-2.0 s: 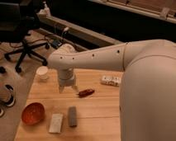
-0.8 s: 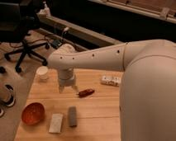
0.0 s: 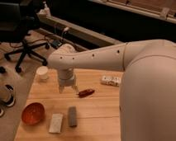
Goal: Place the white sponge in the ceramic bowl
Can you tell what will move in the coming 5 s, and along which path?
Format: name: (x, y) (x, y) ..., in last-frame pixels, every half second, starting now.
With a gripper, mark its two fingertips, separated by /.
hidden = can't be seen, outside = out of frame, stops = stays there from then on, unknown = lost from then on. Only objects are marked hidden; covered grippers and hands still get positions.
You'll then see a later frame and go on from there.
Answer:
robot's right gripper: (62, 93)/(79, 91) (59, 95)/(76, 93) (53, 107)/(71, 104) (49, 115)/(67, 111) (49, 120)/(66, 115) (49, 120)/(66, 115) (49, 120)/(66, 116) (49, 120)/(66, 116) (46, 120)/(63, 114) (49, 121)/(65, 116) (48, 121)/(64, 117)

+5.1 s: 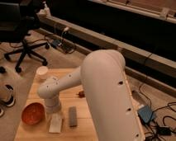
white sponge: (56, 123) (56, 123) (55, 123) (55, 117) (50, 109) (44, 110) (39, 110) (39, 110) (38, 112) (35, 110) (31, 111)
robot's right gripper: (48, 121)/(64, 117) (51, 121)/(66, 117) (55, 120)/(61, 119) (58, 112)/(60, 112) (51, 104)/(52, 104) (41, 104)/(42, 104) (40, 104)/(41, 104) (40, 105)/(41, 105) (36, 107)/(37, 106) (33, 105)/(34, 104) (24, 108)/(31, 104)

